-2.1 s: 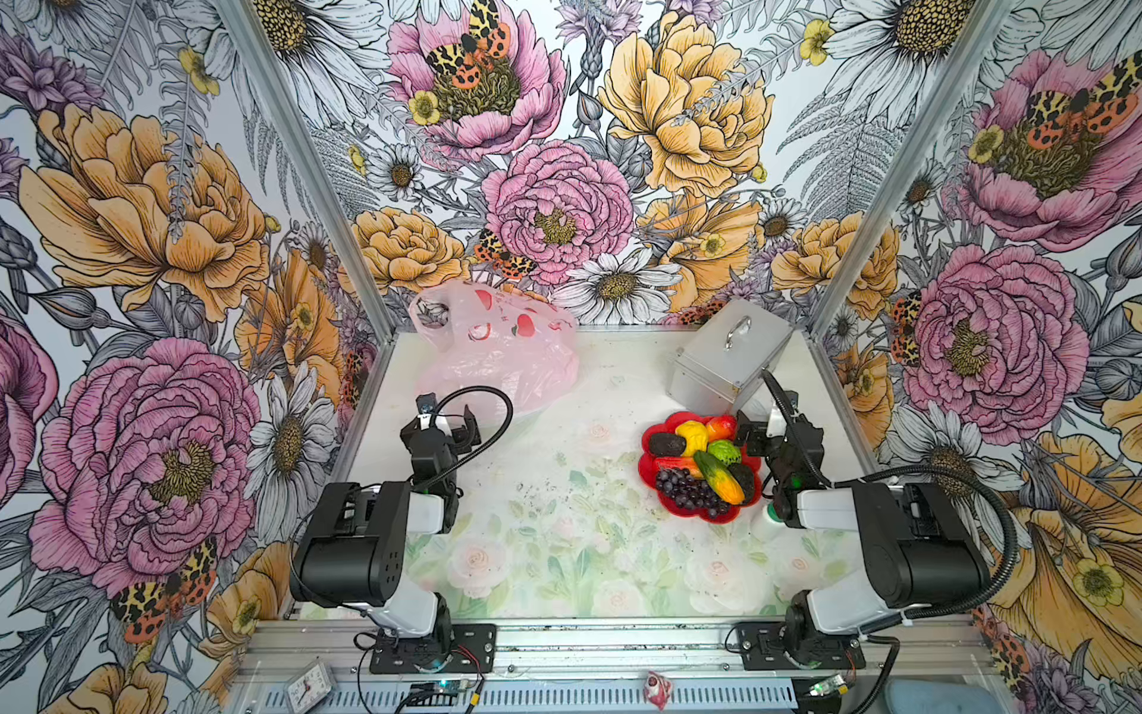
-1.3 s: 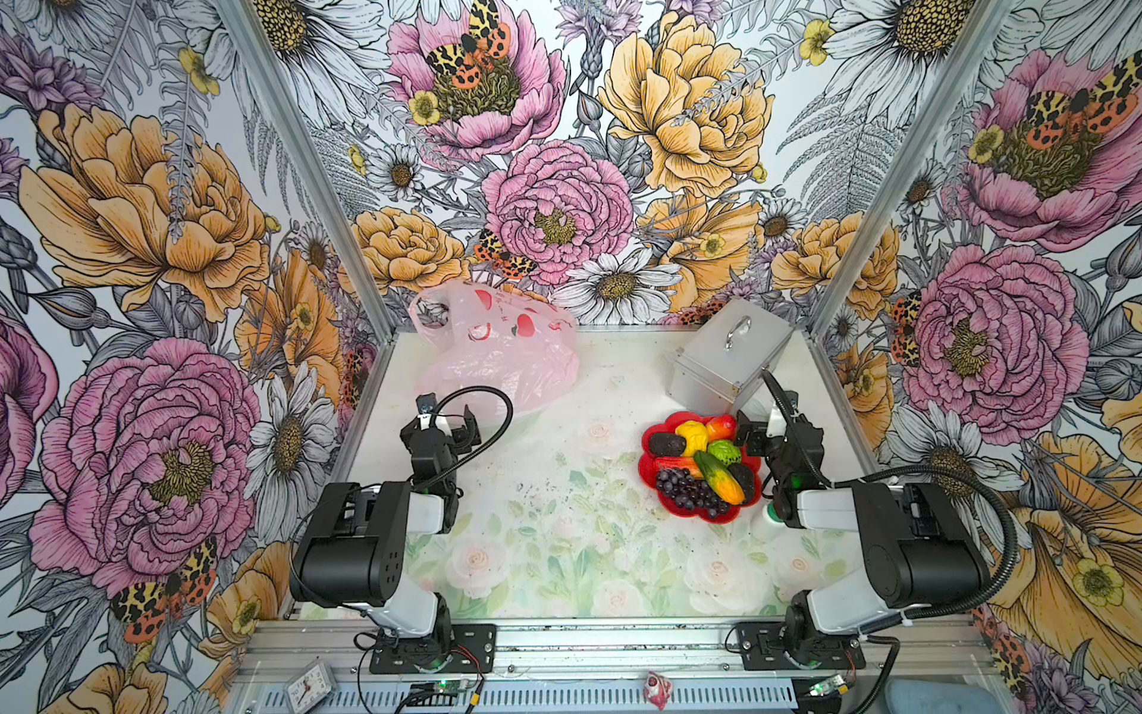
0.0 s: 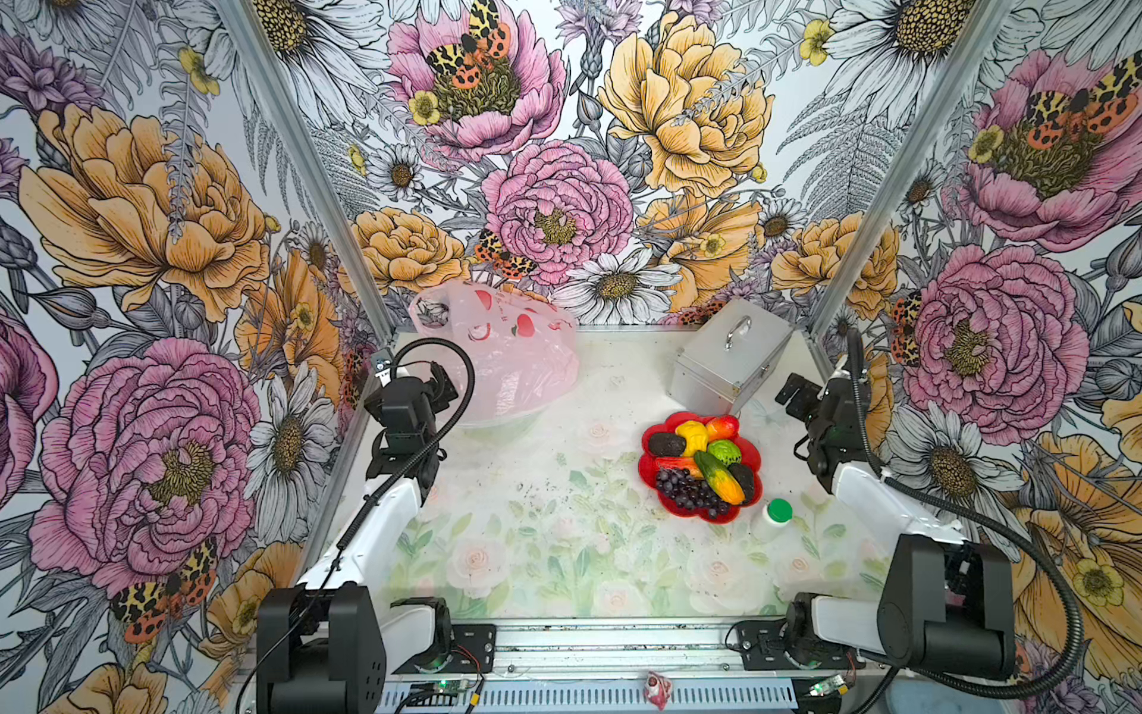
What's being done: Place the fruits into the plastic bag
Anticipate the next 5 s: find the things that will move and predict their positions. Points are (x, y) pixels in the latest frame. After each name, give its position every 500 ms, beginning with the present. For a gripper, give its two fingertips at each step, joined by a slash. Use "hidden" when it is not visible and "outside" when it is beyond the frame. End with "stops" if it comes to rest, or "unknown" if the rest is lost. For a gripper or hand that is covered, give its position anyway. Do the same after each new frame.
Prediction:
red flower-shaped fruit bowl: (699, 466) (699, 466) (699, 466) (699, 466) (699, 466) (699, 466) (699, 466) (699, 466) (689, 459) (680, 453) (677, 452)
green and orange papaya: (719, 477) (719, 477) (719, 477) (719, 477) (719, 477) (719, 477) (719, 477) (719, 477) (704, 470) (691, 464) (689, 462)
robot's left gripper: (387, 386)/(434, 366) (430, 380)/(474, 358) (516, 380)/(557, 365) (571, 406)/(609, 393) (589, 423)/(627, 411) (612, 440)/(642, 433) (616, 449)/(639, 444) (624, 452)/(645, 448) (624, 454)/(645, 449) (610, 459)/(625, 455) (617, 447)/(626, 445)
robot's right gripper: (790, 378)/(833, 400) (780, 332)/(813, 361) (749, 351)/(779, 378) (743, 418)/(770, 437) (744, 449)/(767, 462) (759, 460)/(779, 473) (757, 457)/(769, 464) (752, 455)/(760, 460) (746, 457)/(749, 459) (732, 454)/(735, 456) (732, 455)/(735, 456)

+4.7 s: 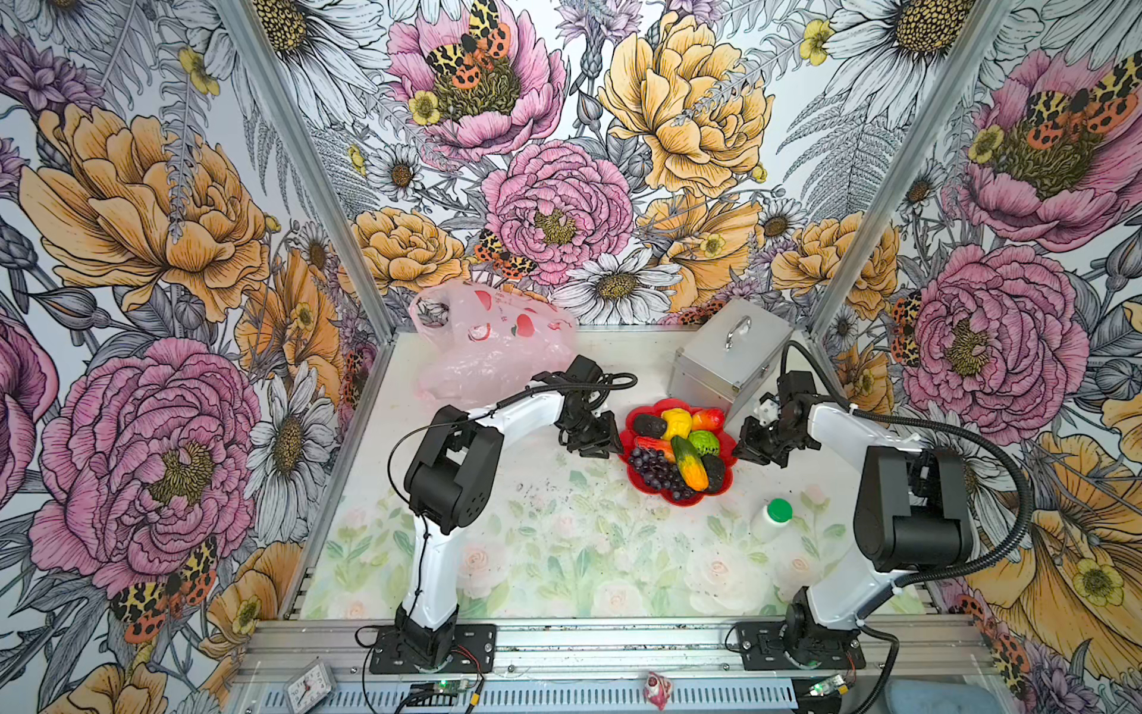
red flower-shaped fruit bowl: (678, 452) (676, 452) (676, 452) (658, 459) (630, 472) (592, 478) (575, 477) (571, 477) (594, 475) (612, 473) (610, 473)
green and orange papaya: (689, 462) (689, 462) (689, 462) (673, 469) (644, 483) (608, 487) (591, 486) (587, 486) (609, 485) (626, 484) (625, 484)
robot's left gripper: (610, 456)/(624, 452) (618, 449)/(624, 447) (619, 448)/(620, 448) (601, 458)/(602, 458) (571, 476)/(573, 476) (533, 490)/(534, 490) (507, 504)/(520, 496) (507, 495)/(517, 489) (535, 488)/(541, 486) (531, 485)/(558, 475) (443, 415)/(474, 384)
robot's right gripper: (732, 454)/(735, 456) (732, 455)/(735, 456) (731, 455)/(734, 456) (714, 457)/(716, 458) (687, 464)/(689, 465) (650, 463)/(652, 464) (628, 459)/(630, 459) (630, 459)/(638, 461) (651, 436)/(661, 439) (661, 428)/(672, 431) (646, 392)/(662, 399)

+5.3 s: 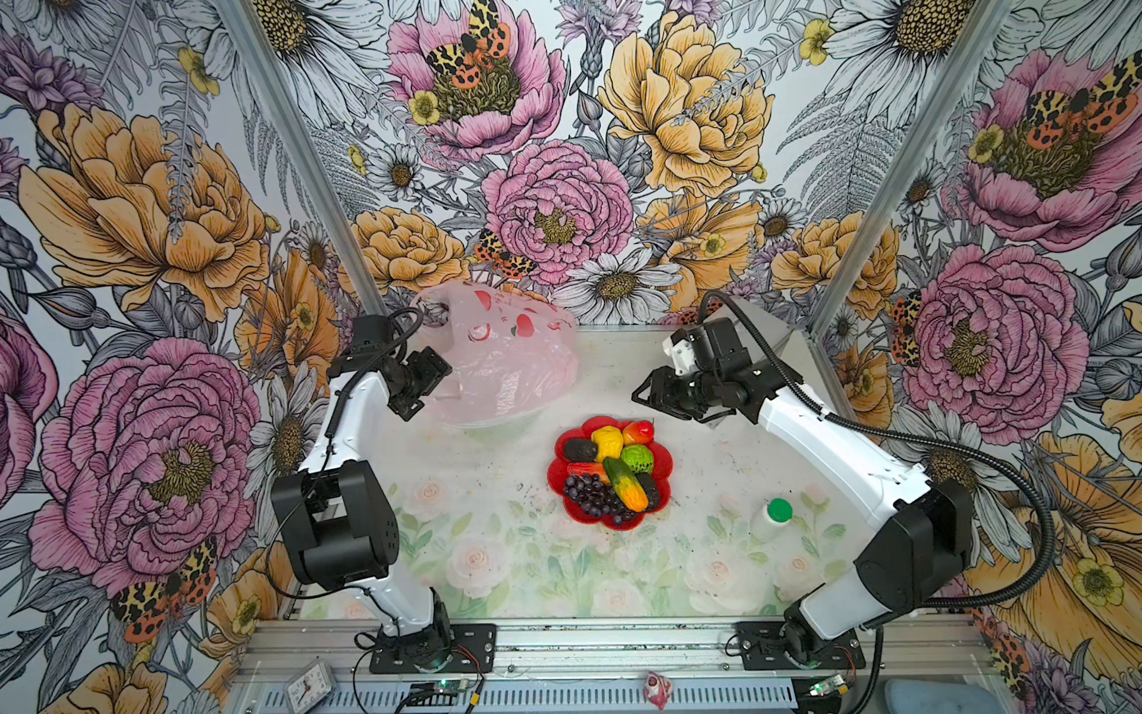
pink plastic bag: (496, 352) (496, 352) (515, 357) (547, 368) (562, 373) (566, 375) (565, 373) (564, 368) (573, 360) (580, 356) (583, 355)
robot's left gripper: (423, 402)/(449, 370) (404, 393)/(429, 360) (447, 394)/(472, 364) (500, 409)/(531, 386) (531, 411)/(564, 391) (499, 418)/(530, 408) (527, 410)/(534, 409) (550, 362)/(550, 362) (621, 354)/(622, 353) (633, 339)/(634, 339) (642, 330)/(643, 330)
robot's right gripper: (634, 397)/(651, 403) (639, 394)/(655, 402) (646, 390)/(662, 399) (650, 398)/(666, 407) (622, 410)/(640, 416) (605, 407)/(623, 412) (611, 401)/(629, 407) (609, 389)/(632, 396) (598, 391)/(628, 388) (616, 392)/(649, 385) (627, 371)/(652, 367)

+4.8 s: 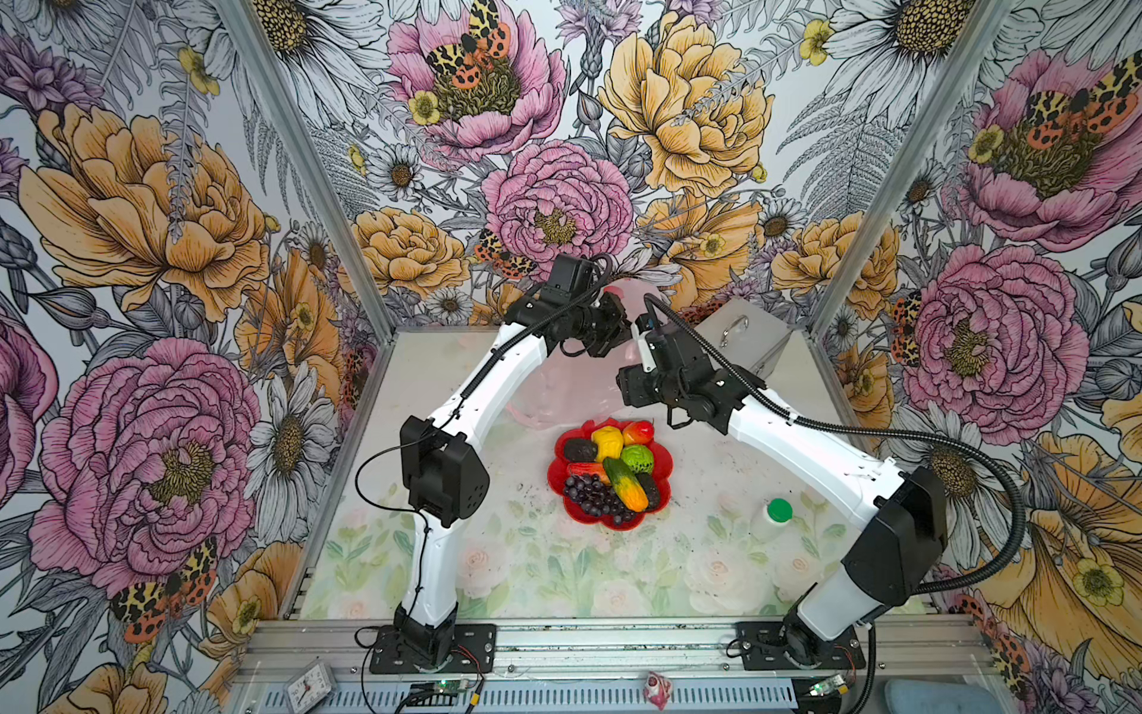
pink plastic bag: (582, 355) (583, 355) (587, 355) (589, 355) (589, 355) (589, 361) (593, 375) (594, 378) (589, 374) (543, 318) (509, 350)
robot's left gripper: (640, 332)/(640, 331) (641, 330)/(643, 328) (550, 373)/(588, 345) (495, 470)/(537, 448) (510, 436)/(530, 422) (518, 406)/(518, 405) (519, 395)/(520, 395) (520, 399)/(521, 398) (519, 394)/(519, 394) (447, 275)/(447, 274) (485, 444)/(485, 444)
robot's right gripper: (619, 379)/(650, 372) (644, 360)/(645, 360) (642, 350)/(643, 350) (634, 348)/(635, 348) (635, 348)/(635, 348) (636, 353)/(637, 353) (650, 363)/(672, 368) (650, 377)/(678, 384) (667, 386)/(670, 386) (639, 231)/(640, 231) (604, 375)/(605, 375)

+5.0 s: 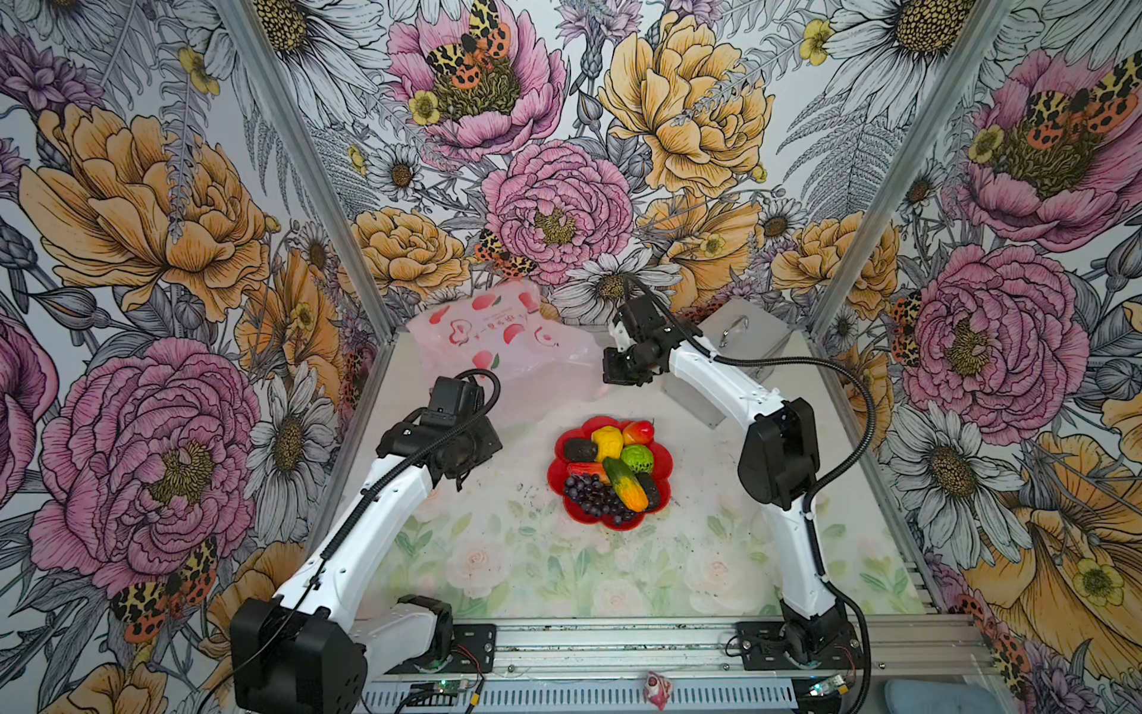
pink plastic bag: (509, 350) (537, 380) (541, 387) (541, 387) (541, 387) (541, 387) (538, 387) (528, 387) stops
green and orange papaya: (625, 484) (625, 484) (625, 484) (625, 484) (625, 484) (625, 480) (587, 429) (549, 406) hidden hidden hidden
robot's left gripper: (485, 444)/(486, 444) (493, 433)/(493, 433) (515, 432)/(516, 432) (518, 430)/(519, 429) (516, 428)/(517, 428) (512, 426)/(513, 426) (512, 425)/(513, 424) (527, 423)/(528, 423) (552, 417)/(552, 417) (553, 401)/(554, 401) (577, 410)/(578, 409)
robot's right gripper: (604, 375)/(605, 376) (607, 363)/(609, 363) (645, 383)/(672, 386) (624, 478)/(653, 471) (616, 494)/(641, 484) (621, 491)/(638, 484) (587, 438)/(603, 437) (537, 414)/(551, 417) (529, 388)/(541, 397) (545, 407)/(557, 418) (522, 371)/(533, 383)

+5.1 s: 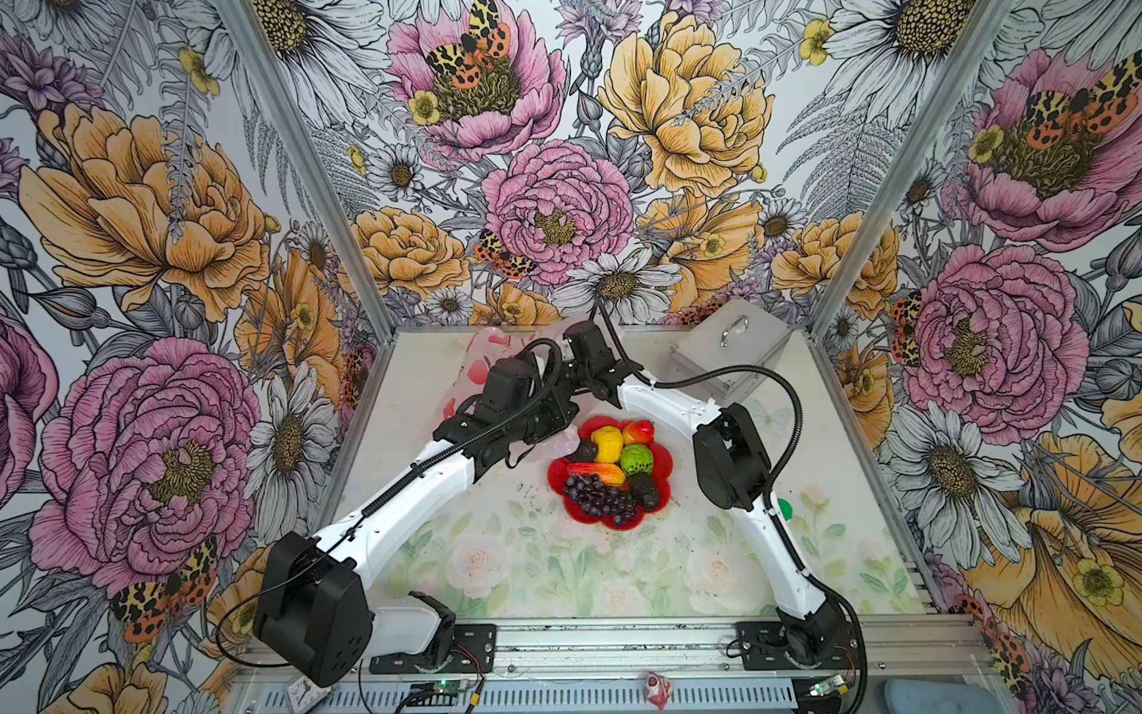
pink plastic bag: (521, 386) (528, 380) (539, 379) (544, 384) (544, 387) (546, 384) (571, 378) stops
robot's left gripper: (577, 409)/(578, 408) (570, 401)/(571, 401) (538, 402)/(538, 401) (523, 410)/(523, 410) (513, 416)/(513, 415) (507, 408)/(507, 408) (525, 407)/(526, 407) (535, 411)/(535, 411) stops
robot's right gripper: (518, 370)/(530, 384) (508, 362)/(522, 378) (560, 368)/(578, 381) (595, 363)/(625, 365) (601, 365)/(629, 362) (622, 361)/(623, 361) (642, 361)/(667, 361) (638, 433)/(666, 434) (629, 473)/(660, 468) (621, 462)/(652, 456) (624, 460)/(651, 455)

